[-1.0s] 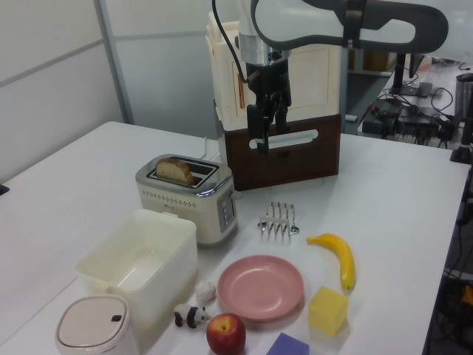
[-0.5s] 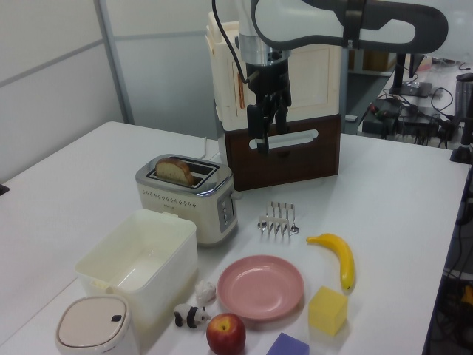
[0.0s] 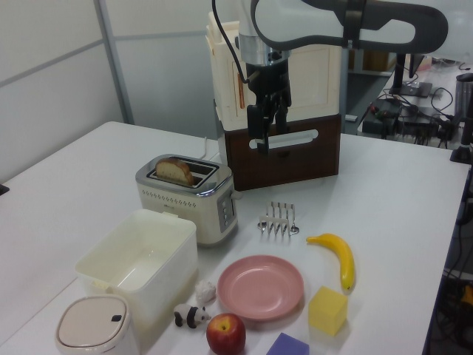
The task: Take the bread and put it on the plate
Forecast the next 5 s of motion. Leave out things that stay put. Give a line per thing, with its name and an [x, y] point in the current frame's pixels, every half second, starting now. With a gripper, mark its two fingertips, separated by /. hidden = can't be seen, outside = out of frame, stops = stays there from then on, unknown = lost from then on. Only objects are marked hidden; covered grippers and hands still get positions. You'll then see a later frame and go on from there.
slice of bread: [177, 185] [177, 185] [177, 185] [177, 185] [177, 185] [177, 185] [177, 185] [177, 184] [177, 183] [177, 180] [174, 171]
gripper: [281, 132]/[264, 152] [275, 130]/[258, 150] [246, 133]/[228, 153] [223, 145]/[203, 164] [207, 152]/[186, 170] [207, 157]/[186, 174] [198, 161]/[179, 176] [188, 169]/[186, 171] [188, 169]/[186, 170] [186, 165]/[185, 167] [183, 156]/[181, 157]

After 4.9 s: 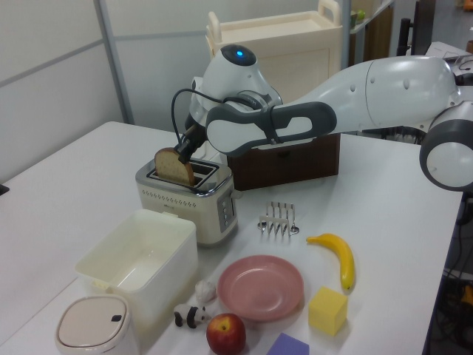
slice of bread: [175, 175] [173, 160] [168, 140] [175, 135] [195, 149] [216, 163] [235, 180] [252, 207] [262, 231] [263, 255] [260, 294]
gripper: [184, 160]/[183, 161] [181, 146]/[179, 148] [178, 125]/[176, 126] [186, 121]/[184, 122] [205, 133]/[204, 135] [227, 146]/[226, 148] [242, 154]/[241, 156] [251, 181]/[251, 183] [258, 212]/[259, 214] [260, 217]/[261, 227] [258, 207]/[261, 233]

